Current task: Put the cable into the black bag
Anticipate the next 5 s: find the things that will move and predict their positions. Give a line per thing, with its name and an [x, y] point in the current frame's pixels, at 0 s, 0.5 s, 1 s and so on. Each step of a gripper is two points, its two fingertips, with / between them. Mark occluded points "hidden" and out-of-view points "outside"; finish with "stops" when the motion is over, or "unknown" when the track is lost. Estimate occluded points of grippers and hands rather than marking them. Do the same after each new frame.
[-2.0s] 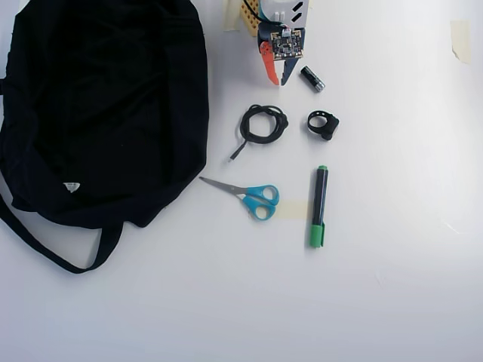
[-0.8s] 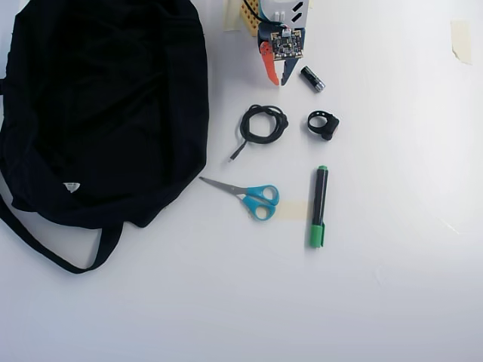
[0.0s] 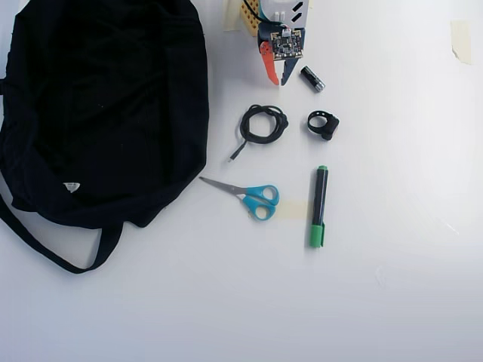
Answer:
gripper: [285, 83]/[285, 83] [285, 86]/[285, 86] [294, 112]/[294, 112] [295, 118]/[295, 118] [294, 157]/[294, 157] [296, 184]/[296, 184] [296, 184]/[296, 184] [280, 186]/[280, 186] [283, 153]/[283, 153] [281, 115]/[281, 115] [280, 109]/[276, 113]

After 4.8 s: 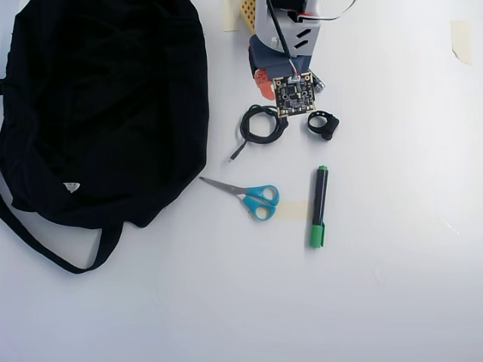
gripper: [281, 109]/[280, 109] [275, 107]/[248, 126] [269, 109]/[237, 131] [268, 121]/[238, 143] [275, 129]/[245, 151] [277, 136]/[249, 157] [277, 131]/[249, 153] [277, 130]/[249, 151] [276, 133]/[249, 154] [276, 137]/[249, 157] [276, 137]/[253, 155]

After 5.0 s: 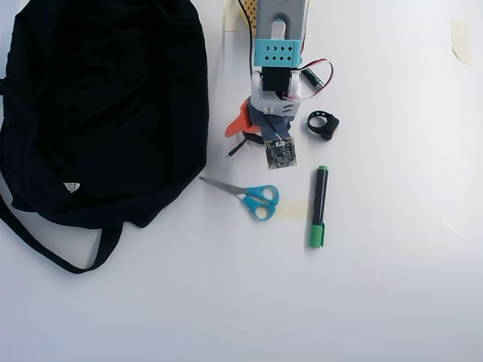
coiled black cable: [263, 127] [267, 127] [281, 130] [283, 129] [283, 127] [276, 120] [259, 115] [216, 112] [150, 75] [123, 65] [110, 63]
gripper: [276, 137]/[253, 155] [276, 138]/[264, 147] [276, 139]/[272, 141] [276, 138]/[274, 139] [276, 137]/[275, 138] [276, 130]/[275, 131] [244, 126]/[242, 127] [198, 120]/[196, 119] [147, 89]/[146, 88] [93, 56]/[92, 55] [79, 56]/[65, 42]

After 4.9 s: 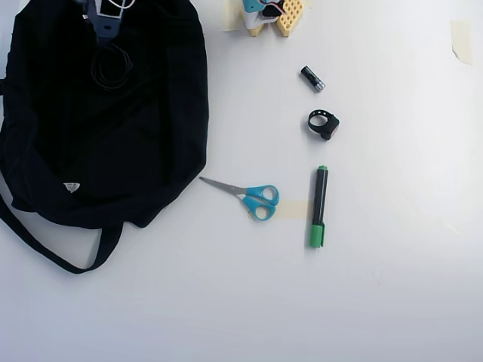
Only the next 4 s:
gripper: [91, 59]/[79, 46] [176, 124]/[176, 124] [263, 74]/[263, 74] [271, 75]/[271, 75] [273, 88]/[273, 88] [280, 84]/[280, 84] stops

